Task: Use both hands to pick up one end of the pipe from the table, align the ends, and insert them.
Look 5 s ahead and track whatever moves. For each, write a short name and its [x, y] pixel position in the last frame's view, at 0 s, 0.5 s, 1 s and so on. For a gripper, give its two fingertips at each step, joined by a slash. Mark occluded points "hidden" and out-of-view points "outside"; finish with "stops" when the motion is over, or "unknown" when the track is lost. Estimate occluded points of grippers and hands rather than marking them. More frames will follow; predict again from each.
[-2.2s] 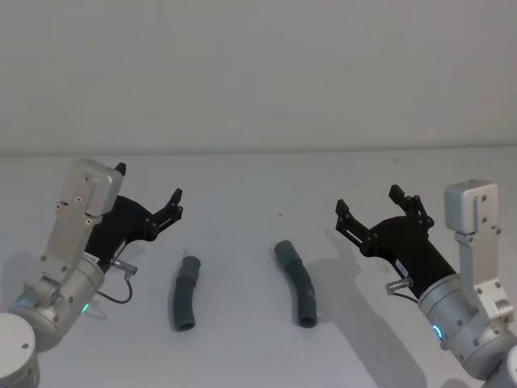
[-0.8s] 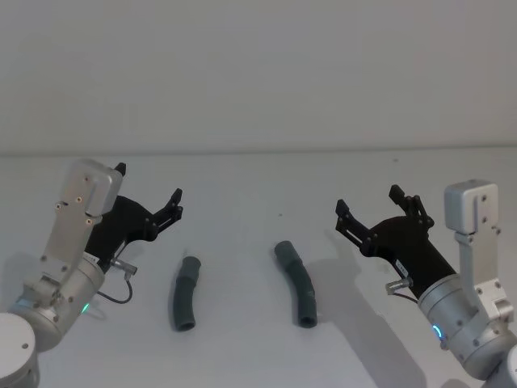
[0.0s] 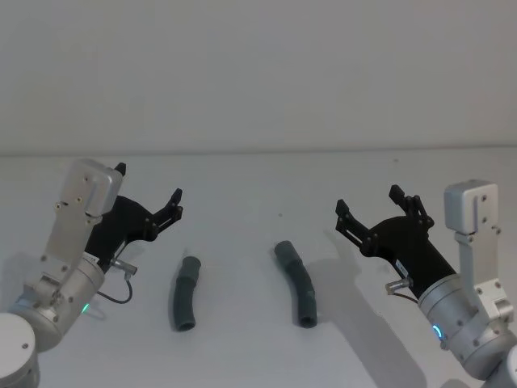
robot's right gripper: [340, 203]/[392, 187] [340, 203]/[392, 187] [334, 199]/[385, 183] [309, 218]/[359, 201] [281, 244]/[331, 224] [269, 264]/[318, 243] [268, 281]/[316, 259] [269, 287]/[316, 265] [270, 288]/[317, 265] [273, 288]/[319, 265] [276, 284]/[317, 264]

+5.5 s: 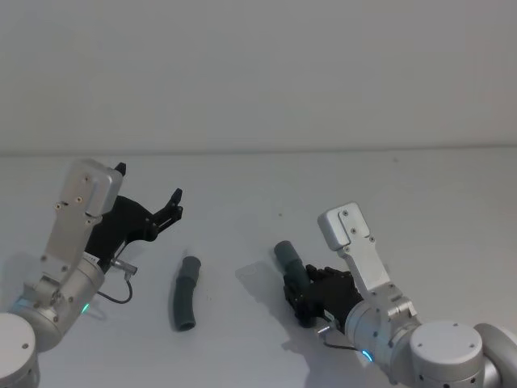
robot's left gripper: [125, 166]/[178, 192] [125, 166]/[178, 192] [125, 166]/[178, 192] [124, 165]/[177, 191] [112, 157]/[167, 182] [108, 185]/[163, 207] [131, 228]/[183, 248] [146, 245]/[198, 265] [143, 255]/[194, 275] [150, 259]/[201, 276] [149, 261]/[199, 278]

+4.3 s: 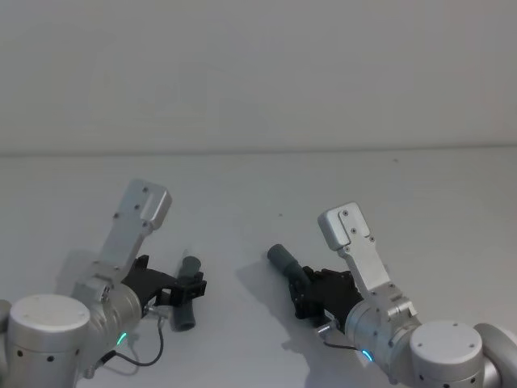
gray pipe with white connector: [187, 289] [187, 289] [184, 287] [180, 284] [176, 280] [172, 278] [167, 275] [165, 273] [165, 273] [154, 265] [133, 239]
robot's left gripper: [147, 258]/[198, 276] [151, 261]/[202, 277] [146, 261]/[196, 279] [141, 265]/[191, 283] [140, 262]/[190, 279] [146, 263]/[183, 275] [156, 266]/[172, 271] [157, 266]/[171, 271] [157, 266]/[171, 271] [154, 264]/[168, 269] [106, 229]/[121, 232]

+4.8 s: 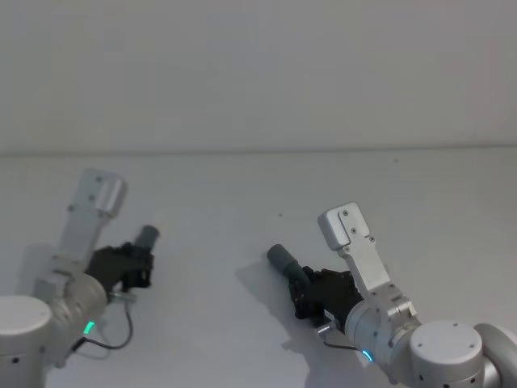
gray pipe with white connector: [139, 253] [124, 217] [109, 181] [94, 145] [132, 142] [167, 151] [196, 182] [211, 211] [213, 218] [211, 215] [210, 214]
gray pipe with socket end: [300, 282] [305, 274] [309, 265] [314, 257] [329, 234] [352, 210] [383, 192] [398, 198] [398, 219] [392, 215] [364, 211]
robot's left gripper: [131, 247]/[145, 250] [70, 197]/[85, 200] [60, 161]/[76, 165] [88, 132]/[103, 140] [128, 120]/[141, 132] [169, 133]/[178, 149] [198, 165]/[204, 184] [216, 204]/[217, 224] [219, 207]/[219, 227] [218, 204]/[217, 224] [217, 203]/[217, 222]
robot's right gripper: [293, 276]/[302, 272] [293, 276]/[302, 272] [298, 271]/[307, 265] [306, 254]/[315, 247] [319, 236]/[326, 226] [344, 213]/[349, 202] [381, 193]/[385, 183] [393, 199]/[395, 189] [392, 229]/[392, 219] [385, 220]/[386, 209] [356, 217]/[358, 204]

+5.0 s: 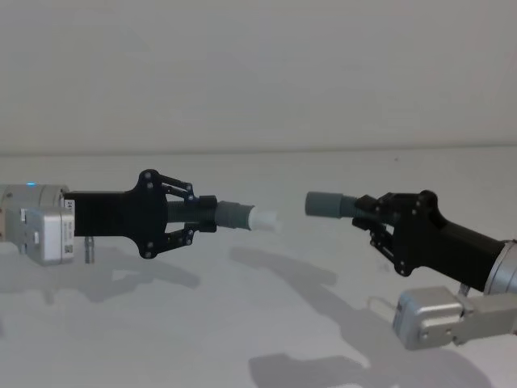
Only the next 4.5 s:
gray pipe with socket end: [364, 211] [355, 224] [355, 224] [353, 227] [349, 229] [342, 227] [335, 225] [331, 225] stops
robot's right gripper: [356, 217]/[358, 204] [347, 232]/[348, 219] [349, 232]/[350, 218] [345, 236]/[347, 222] [341, 238]/[342, 223] [336, 235]/[337, 221] [328, 234]/[329, 219] [322, 234]/[323, 220] stops

